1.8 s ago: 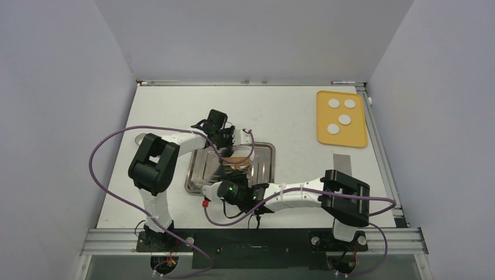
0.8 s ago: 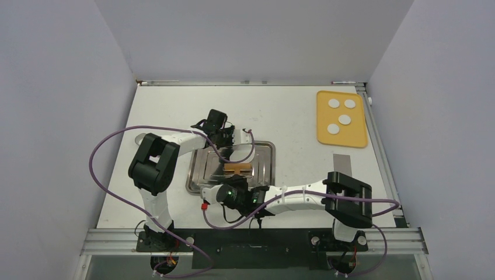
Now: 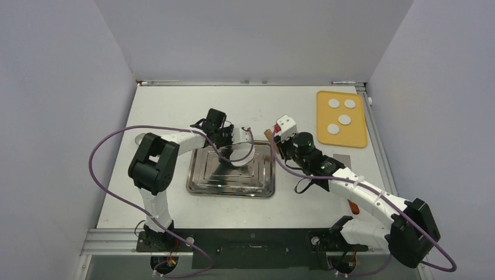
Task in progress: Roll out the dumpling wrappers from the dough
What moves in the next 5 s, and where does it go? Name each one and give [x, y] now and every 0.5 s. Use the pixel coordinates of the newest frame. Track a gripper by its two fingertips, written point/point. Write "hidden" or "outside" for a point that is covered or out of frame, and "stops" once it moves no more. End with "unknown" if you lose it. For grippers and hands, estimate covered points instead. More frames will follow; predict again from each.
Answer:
wooden dough roller: [278, 143] [268, 132] [258, 135] [253, 144] [251, 152] hidden [253, 164] [246, 163] [245, 161] [242, 169] [239, 173]
robot's right gripper: [277, 143]/[281, 140] [265, 131]/[269, 129] [253, 136]/[257, 134] [251, 143]/[255, 142] [255, 153]/[259, 152] [266, 162]/[269, 157] [244, 169]/[244, 165] [242, 170]/[242, 165] [240, 161]/[242, 157] [234, 186]/[235, 180] [237, 181]/[238, 176]

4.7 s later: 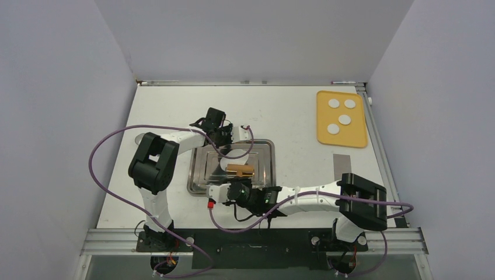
wooden dough roller: [240, 175] [238, 172] [236, 169] [235, 166] [234, 162] [234, 158] [234, 163] [241, 167] [262, 145] [284, 124] [274, 113]
robot's left gripper: [229, 142]/[229, 142] [229, 142]/[229, 142] [229, 142]/[229, 142] [229, 142]/[229, 142] [229, 142]/[229, 142] [229, 142]/[229, 142] [229, 142]/[229, 142] [229, 142]/[229, 142] [228, 143]/[228, 143] [227, 148]/[227, 148] [225, 148]/[225, 153]
robot's right gripper: [235, 186]/[235, 181] [229, 171]/[230, 167] [230, 175]/[230, 171] [231, 165]/[232, 161] [228, 171]/[229, 166] [228, 182]/[228, 175] [227, 176]/[228, 170] [231, 192]/[231, 185] [262, 156]/[265, 152] [285, 116]/[290, 115] [275, 104]/[278, 106]

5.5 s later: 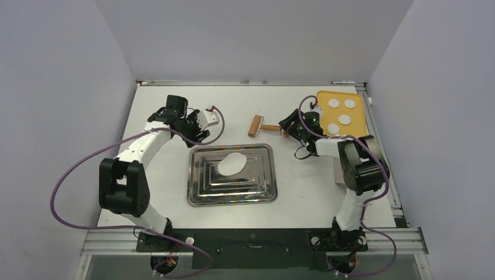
wooden dough roller: [268, 128] [247, 122] [234, 119] stops
metal ring cutter: hidden hidden [142, 140] [142, 140] [157, 138] [183, 135] [215, 143] [224, 152] [231, 160] [232, 163] [232, 164]
robot's left gripper: [197, 132]/[201, 142] [153, 135]/[164, 146] [133, 131]/[148, 141] [125, 128]/[137, 133] [132, 137]/[140, 141] [146, 135]/[146, 135] [216, 145]/[216, 145] [223, 149]/[223, 149] [227, 154]/[227, 154] [228, 159]/[228, 159] [228, 160]/[228, 160]
robot's right gripper: [280, 123]/[286, 128] [283, 129]/[298, 135] [277, 121]/[294, 121] [266, 126]/[283, 124] [265, 129]/[282, 126] [259, 130]/[276, 127] [240, 142]/[250, 142] [233, 153]/[237, 154] [238, 156]/[238, 156] [238, 161]/[238, 161] [237, 162]/[237, 162]

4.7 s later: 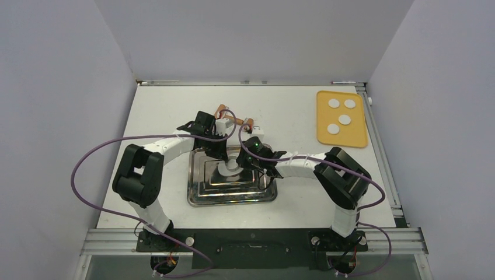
steel tray: [232, 175] [232, 175] [232, 176] [232, 176] [231, 179] [230, 182] [230, 184] [230, 186] [229, 186] [234, 186] [229, 186]
flat white dough: [231, 165] [231, 165] [231, 167] [231, 169] [230, 172] [230, 175] [229, 177] [230, 179] [227, 177] [232, 177] [225, 177]
metal ring cutter: [232, 163] [232, 165] [232, 166] [233, 168] [232, 171] [231, 173] [231, 176] [233, 178] [230, 175] [234, 176] [227, 176]
robot's left gripper: [228, 160]/[228, 160] [229, 161]/[229, 161] [230, 162]/[230, 162] [231, 162]/[231, 162] [227, 171]/[229, 173] [226, 168]/[228, 170] [228, 170]/[228, 170] [232, 172]/[232, 172] [228, 168]/[228, 168] [233, 169]/[233, 169] [231, 171]/[231, 171]
robot's right gripper: [237, 161]/[238, 161] [237, 162]/[238, 162] [238, 163]/[239, 163] [238, 166]/[239, 166] [235, 171]/[237, 171] [232, 168]/[235, 167] [236, 169]/[236, 169] [239, 177]/[240, 177] [236, 172]/[236, 172] [242, 172]/[243, 172] [240, 174]/[240, 174]

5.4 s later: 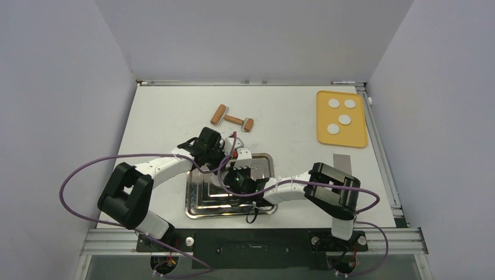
flat white dough: [224, 178] [227, 182] [230, 178] [229, 177] [229, 177] [229, 178] [231, 180] stops
robot's left gripper: [225, 170]/[225, 170] [228, 175]/[228, 175] [234, 170]/[234, 170] [228, 170]/[228, 170] [235, 174]/[235, 174] [228, 170]/[228, 170] [237, 175]/[237, 175] [235, 174]/[236, 176] [230, 164]/[233, 172] [212, 154]/[218, 162] [208, 157]/[214, 166]
robot's right gripper: [233, 173]/[233, 173] [236, 177]/[236, 177] [241, 173]/[241, 173] [236, 168]/[236, 168] [241, 177]/[242, 177] [234, 166]/[235, 165] [241, 178]/[242, 177] [239, 179]/[246, 177] [227, 177]/[244, 168] [220, 176]/[232, 161] [228, 191]/[235, 173]

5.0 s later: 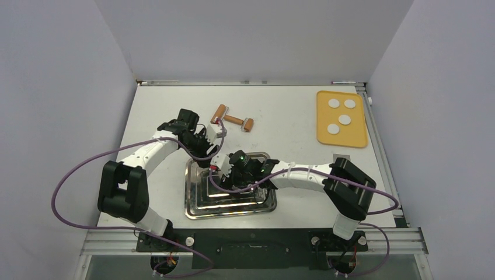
robot's right gripper: [229, 191]/[235, 173] [231, 188]/[236, 173] [231, 185]/[238, 170] [232, 182]/[236, 173] [238, 172]/[245, 163] [228, 181]/[235, 172] [229, 183]/[236, 174] [223, 178]/[230, 170] [219, 177]/[227, 168] [220, 169]/[228, 162] [227, 175]/[236, 168]

